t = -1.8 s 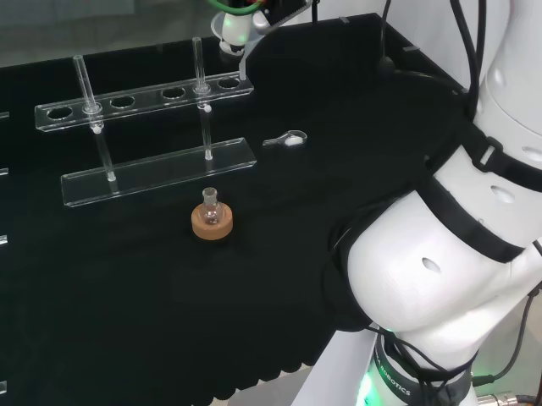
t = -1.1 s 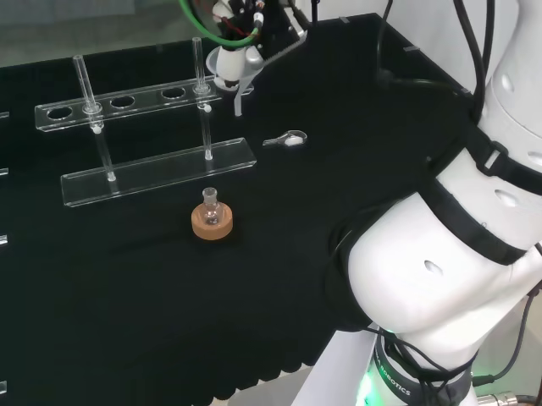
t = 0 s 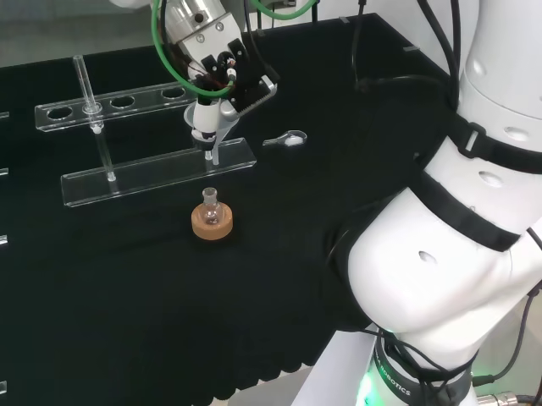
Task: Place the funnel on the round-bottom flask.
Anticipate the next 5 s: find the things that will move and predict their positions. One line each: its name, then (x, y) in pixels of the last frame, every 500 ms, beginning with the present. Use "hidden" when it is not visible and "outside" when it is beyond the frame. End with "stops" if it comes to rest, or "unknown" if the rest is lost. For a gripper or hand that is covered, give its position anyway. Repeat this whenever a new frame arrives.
translucent plastic funnel: (210, 126) (212, 143) (207, 148) (202, 149) (204, 150) (189, 144) (176, 135) (203, 148) (206, 155) stops
robot's hand: (209, 123) (213, 137) (210, 150) (199, 146) (203, 147) (189, 143) (175, 131) (206, 142) (205, 153) stops

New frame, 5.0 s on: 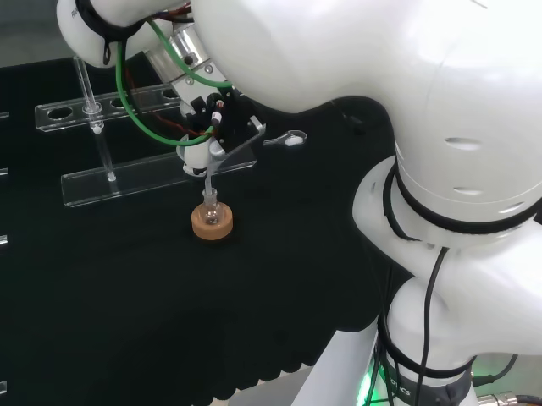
translucent plastic funnel: (203, 158) (203, 159) (206, 167) (207, 170) (208, 173) (208, 174) (207, 174) (207, 175) (207, 176) (210, 179) (212, 181)
robot's hand: (201, 155) (201, 155) (203, 163) (204, 166) (206, 170) (204, 171) (205, 171) (203, 171) (202, 172) (199, 172) (193, 168)

